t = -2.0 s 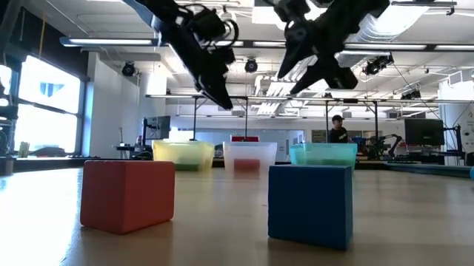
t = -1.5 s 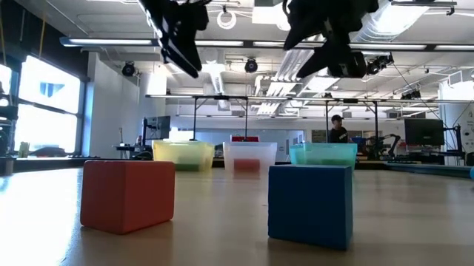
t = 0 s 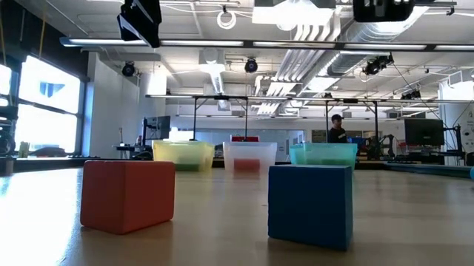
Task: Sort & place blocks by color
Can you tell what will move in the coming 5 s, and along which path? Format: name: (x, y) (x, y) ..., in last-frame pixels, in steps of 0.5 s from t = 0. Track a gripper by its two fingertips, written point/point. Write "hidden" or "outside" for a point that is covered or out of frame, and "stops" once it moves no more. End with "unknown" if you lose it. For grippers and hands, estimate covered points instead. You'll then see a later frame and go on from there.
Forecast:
dark blue cube: (310, 207) (310, 207) (310, 207) (310, 207) (310, 207) (310, 207) (306, 203) (298, 197) (290, 191) (265, 163) (240, 135)
robot's left gripper: (157, 46)/(158, 25) (160, 49)/(163, 30) (161, 49)/(164, 30) (161, 49)/(164, 30) (160, 49)/(164, 30) (159, 49)/(163, 30) (159, 49)/(163, 30) (160, 50)/(164, 31) (163, 52)/(166, 35) (171, 56)/(175, 46) (178, 67)/(182, 64)
robot's right gripper: outside outside outside outside/(355, 17) outside/(337, 10) (355, 22)/(351, 72) (336, 120)/(336, 147) (325, 219)/(329, 218) (295, 220)/(301, 219) (277, 178)/(283, 180) (242, 132)/(250, 136)

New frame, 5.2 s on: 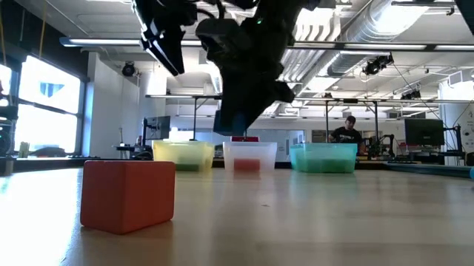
dark blue cube: (230, 123) (216, 111) (203, 99) hidden hidden hidden hidden hidden hidden hidden hidden
robot's left gripper: (177, 74)/(182, 73) (171, 85)/(176, 85) (175, 84)/(183, 84) (180, 82)/(188, 81) (185, 83)/(193, 78) (171, 85)/(177, 79) (169, 66)/(167, 57) (174, 32)/(161, 17) (163, 2)/outside outside (189, 79)/(130, 52)
robot's right gripper: (229, 130)/(236, 133) (190, 108)/(196, 113) (194, 96)/(199, 100) (188, 110)/(192, 113) (190, 127)/(197, 131) (199, 117)/(209, 126) (226, 98)/(238, 106) (243, 65)/(254, 74) (245, 33)/(255, 46) (247, 33)/(256, 46) (250, 37)/(260, 49)

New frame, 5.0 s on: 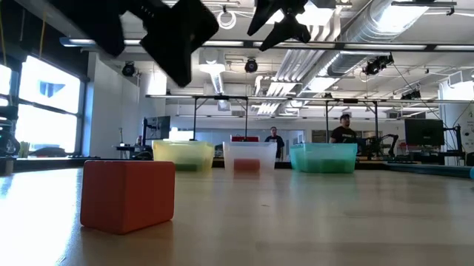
red block: (127, 196) (127, 196) (127, 196) (153, 192) (198, 161) (240, 132) (254, 116) hidden hidden hidden (238, 165)
robot's left gripper: (189, 79)/(130, 52) (181, 132)/(102, 117) (175, 193)/(91, 202) (182, 194)/(144, 202) (202, 178)/(189, 180) (252, 129)/(249, 129) (253, 119)/(254, 120) (249, 119)/(252, 120) (247, 123)/(250, 124) (247, 120)/(252, 122) (248, 96)/(253, 98)
robot's right gripper: (250, 37)/(260, 49) (252, 39)/(262, 51) (255, 42)/(265, 53) (258, 44)/(268, 55) (260, 49)/(270, 59) (275, 55)/(283, 63) (294, 44)/(304, 52) (308, 48)/(324, 53) (327, 68)/(346, 67) (324, 65)/(343, 65) (349, 68)/(364, 67)

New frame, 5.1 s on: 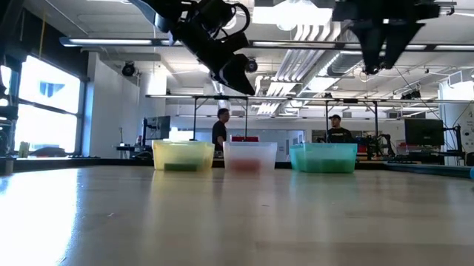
light blue cylinder: (473, 173) (473, 173) (473, 173) (459, 167) (440, 159) (395, 130) (318, 71) (282, 21) (271, 10) (262, 1) (259, 5)
robot's left gripper: (249, 93)/(254, 94) (249, 89)/(255, 91) (241, 60)/(247, 62) (238, 58)/(244, 61) (237, 60)/(242, 63) (237, 68)/(240, 69) (249, 57)/(251, 47) (259, 34)/(259, 14) (266, 20)/outside (271, 10)/outside outside
robot's right gripper: (368, 72)/(383, 70) (405, 88)/(430, 90) (462, 137)/outside outside outside (384, 143)/(397, 148) (317, 78)/(323, 85) (283, 28)/(287, 35) (270, 7)/(272, 15) outside/(267, 7) outside/(265, 7)

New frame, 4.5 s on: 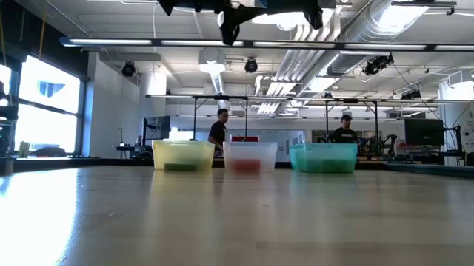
light blue cylinder: (262, 1) (259, 5) (256, 26) hidden hidden hidden hidden hidden hidden hidden hidden
robot's left gripper: (271, 10)/outside outside (259, 37)/(260, 30) (207, 93)/(211, 93) (196, 124)/(202, 124) (195, 128)/(203, 129) (221, 102)/(229, 98) (244, 65)/(253, 58) (245, 64)/(254, 57) (242, 66)/(250, 60) (232, 72)/(240, 68)
robot's right gripper: outside/(267, 7) outside/(265, 7) (275, 11)/(281, 32) (315, 39)/(320, 58) (341, 58)/(341, 76) (409, 86)/(390, 101) outside/(446, 109) outside outside outside (440, 178)/(434, 179)

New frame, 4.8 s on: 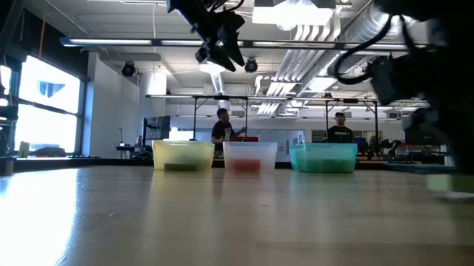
flat light green block: (455, 183) (377, 151) (300, 120) (294, 99) (302, 96) (316, 110) (320, 137) hidden hidden hidden hidden
robot's left gripper: (236, 69)/(244, 65) (231, 73)/(237, 69) (229, 74)/(235, 70) (230, 73)/(236, 69) (225, 78)/(229, 71) (221, 71)/(224, 62) (210, 66)/(213, 56) (190, 56)/(192, 44) (175, 49)/(176, 37) (151, 58)/(152, 45) (131, 68)/(131, 54)
robot's right gripper: outside (359, 153)/(359, 156) (300, 124)/(304, 127) (281, 92)/(286, 95) (299, 100)/(304, 101) (312, 109)/(317, 110) (318, 136)/(323, 136) (317, 138)/(326, 138) (312, 132)/(322, 133) (286, 99)/(295, 104) (289, 73)/(295, 78)

